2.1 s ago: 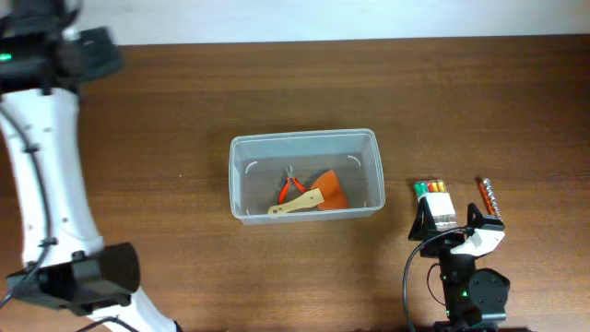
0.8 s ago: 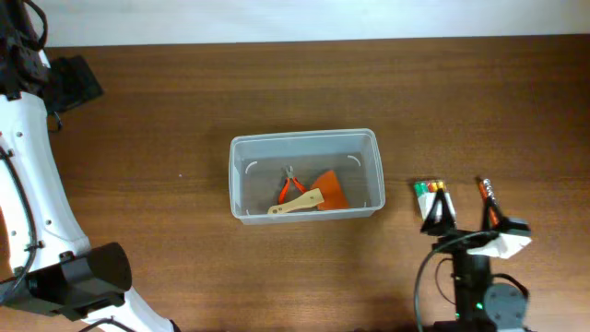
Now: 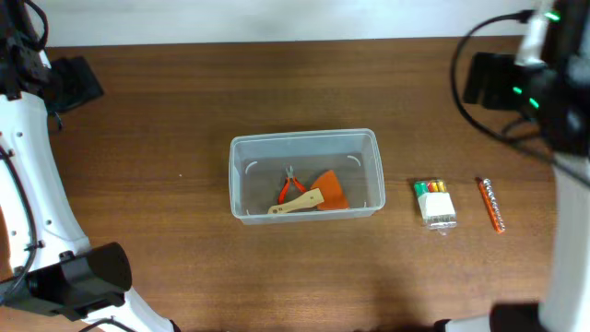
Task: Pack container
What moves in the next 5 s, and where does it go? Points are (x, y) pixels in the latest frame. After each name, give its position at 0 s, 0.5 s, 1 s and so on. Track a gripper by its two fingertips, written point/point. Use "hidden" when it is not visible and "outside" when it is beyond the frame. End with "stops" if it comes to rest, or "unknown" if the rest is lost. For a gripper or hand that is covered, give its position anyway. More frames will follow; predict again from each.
clear pack of colorful screwdrivers: (435, 205) (435, 205) (435, 205) (435, 205) (435, 205) (435, 205) (435, 205) (436, 205) (439, 203) (443, 192) (442, 155)
robot's right gripper: (476, 68)/(544, 73) (468, 106)/(526, 109) (466, 146)/(519, 149) (444, 209)/(493, 213) (435, 204)/(480, 206) (421, 205)/(463, 201) (418, 205)/(459, 200) (419, 210)/(460, 207) (427, 212)/(451, 211) (430, 209)/(453, 208) (441, 153)/(466, 151)

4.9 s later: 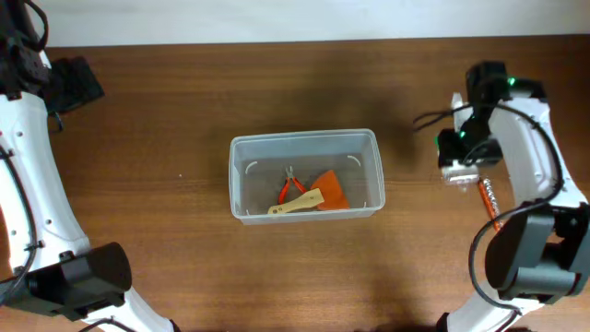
clear pack of colorful screwdrivers: (455, 159) (387, 142) (330, 173) (329, 194) (334, 190) (344, 189) stops
robot's right gripper: (442, 163)/(467, 162) (379, 152)/(400, 139) (326, 185)/(339, 165) (325, 206)/(337, 188) (326, 201)/(346, 181) (335, 185)/(366, 167) (432, 122)/(485, 119) (525, 170)/(583, 194) (488, 199)/(535, 212) (480, 196)/(524, 202) (478, 204)/(511, 207)

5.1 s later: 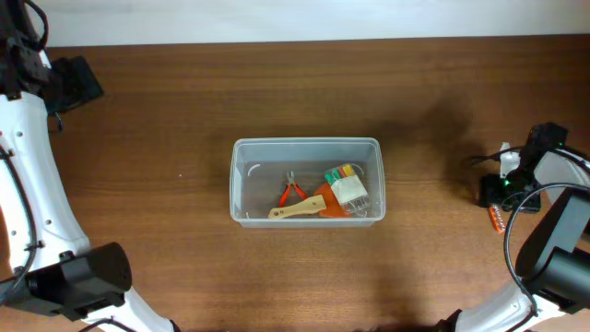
orange socket rail: (491, 205) (492, 178) (492, 152) (430, 137) (344, 152) (328, 171) (333, 193) stops
robot's right gripper: (479, 204)/(509, 207) (494, 206)/(495, 206) (498, 172)/(500, 172) (425, 123)/(427, 122) (335, 156)/(336, 155) (325, 175)/(326, 174) (325, 212)/(345, 185) (361, 95)/(411, 78) (448, 59)/(507, 58) (449, 59)/(509, 59) (542, 96)/outside

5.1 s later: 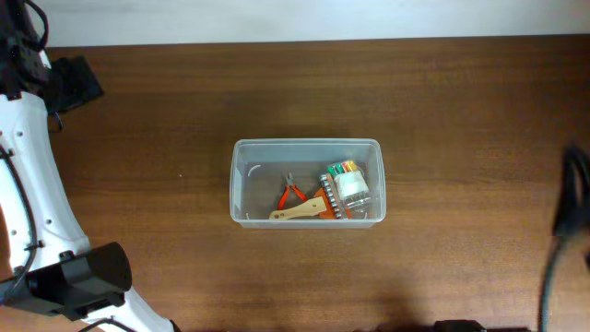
robot's left gripper: (36, 114)/(90, 89) (36, 114)/(90, 89) (36, 114)/(90, 89) (36, 114)/(90, 89) (36, 114)/(90, 89) (36, 114)/(90, 89) (36, 114)/(90, 89) (14, 110)/(89, 82) (22, 264)/(97, 237) (110, 222)/(161, 204) (135, 216)/(181, 203)
robot's right gripper: (567, 137)/outside (533, 183)/outside (447, 184)/(506, 182) (431, 192)/(482, 191) (430, 192)/(477, 194) (422, 200)/(467, 203) stops

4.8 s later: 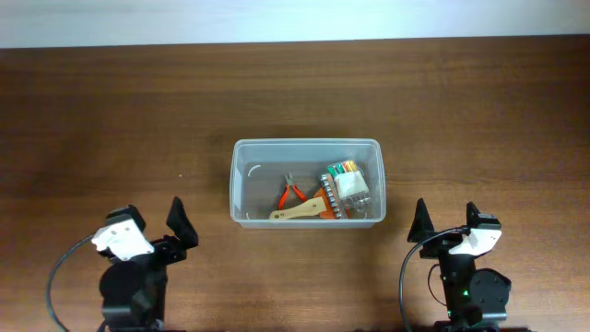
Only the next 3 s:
robot's left gripper: (130, 214)/(176, 199) (138, 220)/(183, 207) (141, 222)/(186, 211) (145, 222)/(192, 215) stops

